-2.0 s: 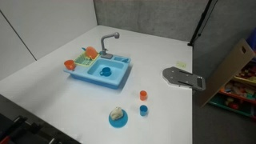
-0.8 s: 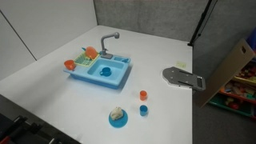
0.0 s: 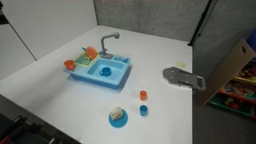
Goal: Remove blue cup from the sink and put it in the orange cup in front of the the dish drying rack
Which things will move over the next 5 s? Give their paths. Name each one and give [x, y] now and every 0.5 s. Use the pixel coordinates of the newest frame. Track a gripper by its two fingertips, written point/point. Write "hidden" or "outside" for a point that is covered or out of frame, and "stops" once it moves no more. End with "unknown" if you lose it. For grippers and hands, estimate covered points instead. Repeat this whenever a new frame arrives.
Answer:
gripper: [3, 25]/outside [34, 25]/[25, 21] [60, 32]/[51, 27] [77, 42]/[69, 35] [90, 47]/[82, 41] [98, 49]/[90, 44] [101, 57]/[93, 52] [102, 57]/[93, 52] [104, 62]/[95, 58] [108, 63]/[98, 59] [110, 64]/[99, 60]

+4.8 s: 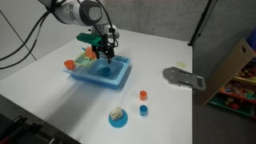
blue cup with handle: [106, 72] [106, 72] [106, 72] [106, 72] [106, 72] [106, 71] [106, 69] [105, 64] [102, 59] [96, 56] [85, 56]
gripper: [109, 63]/[99, 59] [110, 66]/[99, 63] [111, 68]/[100, 64] [111, 70]/[101, 67] [111, 72]/[101, 69] [110, 72]/[104, 70] [111, 69]/[105, 67] [110, 64]/[104, 62] [108, 59]/[101, 57] [102, 56]/[95, 55] [90, 56]/[83, 55]

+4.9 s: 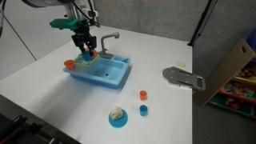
blue cup with handle: [86, 56] [75, 57] [71, 56] [68, 55] [66, 52] [65, 54] [64, 56] [63, 58] [64, 59] [65, 59] [66, 60]
gripper: [92, 56]/[85, 55] [81, 57]/[74, 56] [79, 58]/[71, 57] [74, 55]/[66, 55] [71, 52]/[63, 51] [71, 53]/[63, 53] [70, 56]/[62, 56] [69, 58]/[61, 58] [70, 59]/[61, 59] [71, 59]/[63, 59] [72, 60]/[64, 60]

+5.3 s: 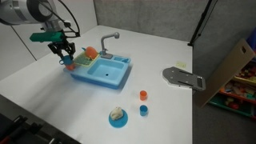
gripper: [72, 60]/[64, 60] [72, 60]/[64, 60] [73, 61]/[64, 61] [75, 59]/[62, 59] [75, 57]/[61, 57] [73, 50]/[59, 50] [72, 41]/[58, 41] [73, 32]/[59, 33] [70, 25]/[55, 25] [64, 13]/[49, 12] outside

